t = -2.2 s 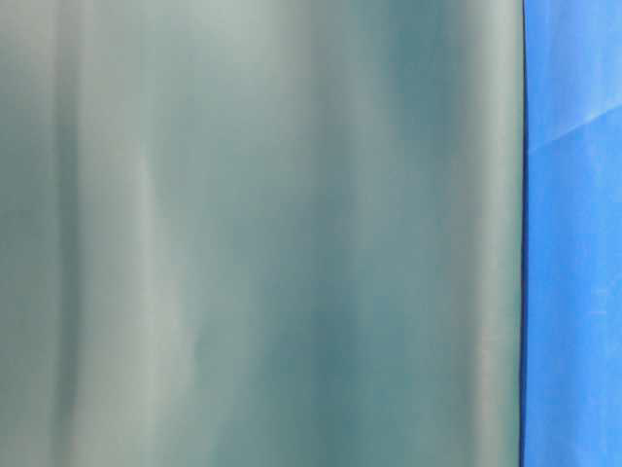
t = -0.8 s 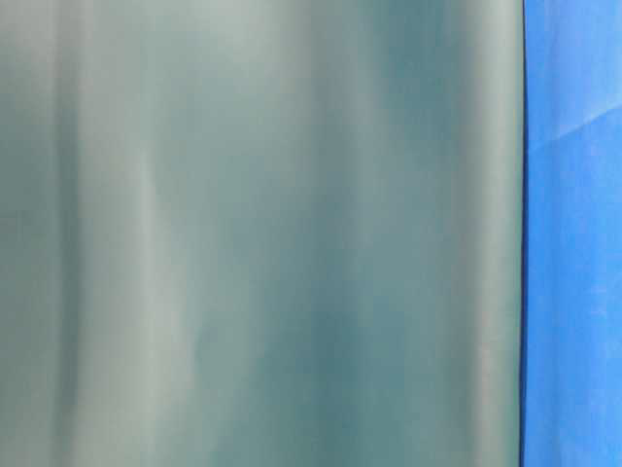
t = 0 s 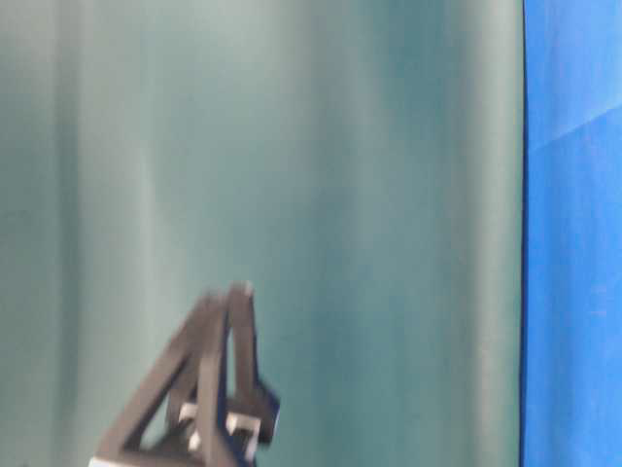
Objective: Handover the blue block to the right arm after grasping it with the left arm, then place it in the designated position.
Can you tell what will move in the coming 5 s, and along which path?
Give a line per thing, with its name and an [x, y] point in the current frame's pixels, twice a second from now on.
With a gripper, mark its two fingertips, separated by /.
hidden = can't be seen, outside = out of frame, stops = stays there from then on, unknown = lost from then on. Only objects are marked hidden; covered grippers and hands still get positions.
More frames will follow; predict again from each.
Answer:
left gripper: [216, 294]/[243, 285] [248, 117]/[268, 141] [336, 104]/[343, 135] [409, 112]/[407, 137] [448, 141]/[445, 147] [447, 139]/[444, 145] [455, 137]/[451, 143] [487, 134]/[479, 140] outside outside outside

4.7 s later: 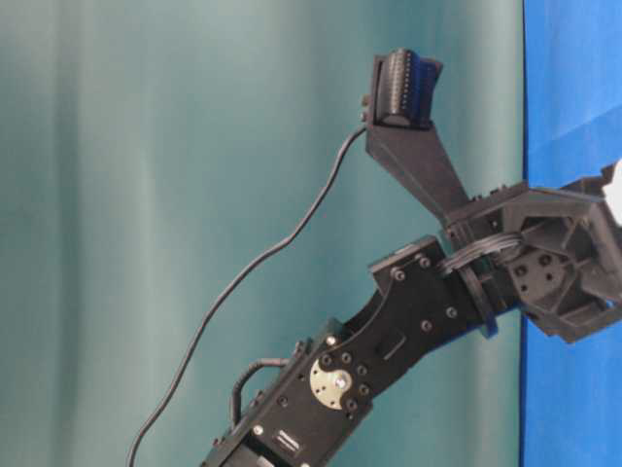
blue block: hidden hidden hidden hidden hidden [314, 180] [294, 182] [268, 185] [254, 185] [243, 186] [221, 200]
left gripper: outside outside outside outside outside [351, 176]/[344, 185] [330, 178]/[325, 188] [304, 179]/[301, 191] [291, 179]/[288, 191] [279, 179]/[278, 191] [253, 188]/[257, 196]

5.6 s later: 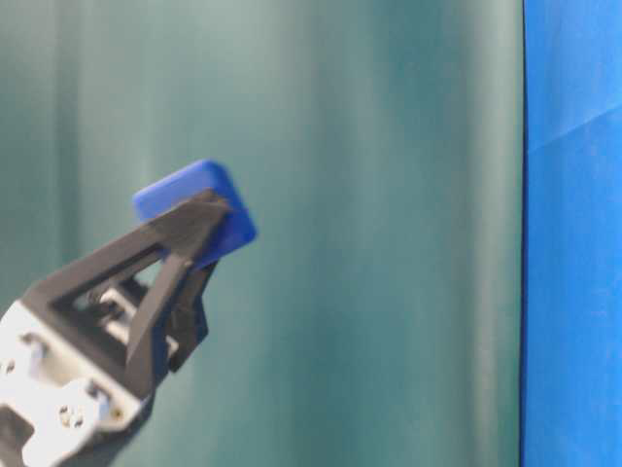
blue block: [195, 215] [167, 273] [154, 296] [154, 296] [154, 296] stops
left gripper: [223, 197]/[231, 202] [183, 253]/[207, 250] [166, 274]/[196, 269] [165, 274]/[195, 269] [166, 274]/[196, 269] stops

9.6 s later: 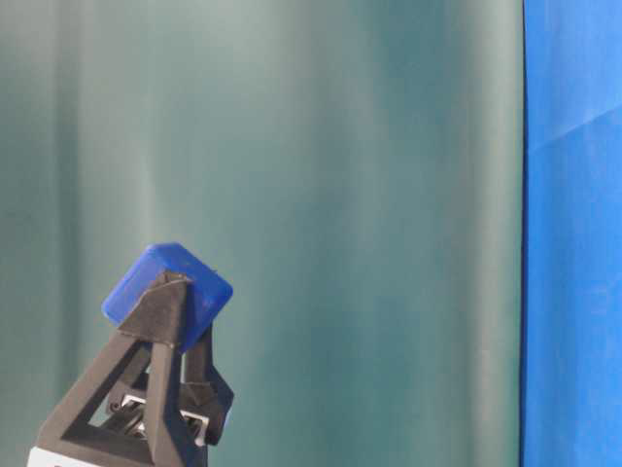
blue block: [167, 298] [167, 298] [167, 298] [170, 299] [172, 300] [173, 300] [175, 301] [179, 302] [184, 304] [189, 279] [191, 170]
left gripper: [179, 275]/[208, 271] [179, 275]/[208, 271] [179, 275]/[208, 271] [182, 277]/[211, 272] [185, 278]/[213, 273] [187, 279]/[214, 274] [187, 279]/[215, 274] [186, 277]/[216, 273] [184, 275]/[218, 273] [181, 279]/[216, 274] [175, 307]/[208, 291]
right gripper: outside outside outside outside [109, 215]/[215, 187] [112, 286]/[222, 261] [118, 336]/[229, 314] [125, 336]/[235, 313] [132, 336]/[241, 313] [138, 311]/[243, 285] [142, 203]/[231, 171]

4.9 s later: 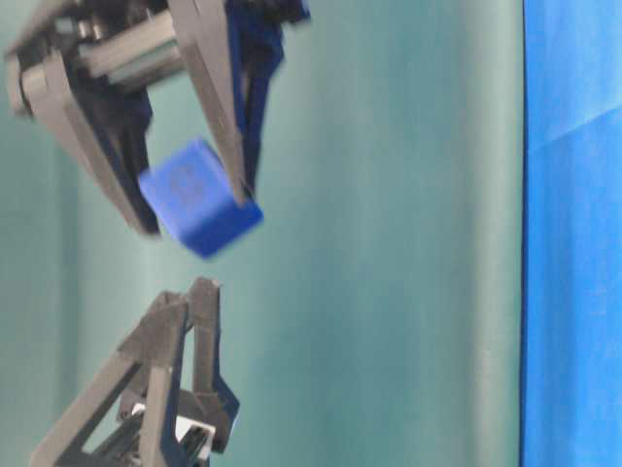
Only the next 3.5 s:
blue block: [200, 198] [160, 79] [179, 76] [215, 63] [240, 51] [284, 57] [348, 70] [413, 84]
left gripper: [176, 295]/[208, 281] [171, 347]/[206, 323] stops
right gripper: [151, 231]/[243, 199] [113, 115]/[193, 76] [134, 114]/[199, 72] [174, 106]/[209, 67] [203, 98]/[221, 63] [249, 107]/[270, 74] [318, 125]/[342, 95] [387, 144]/[415, 116]

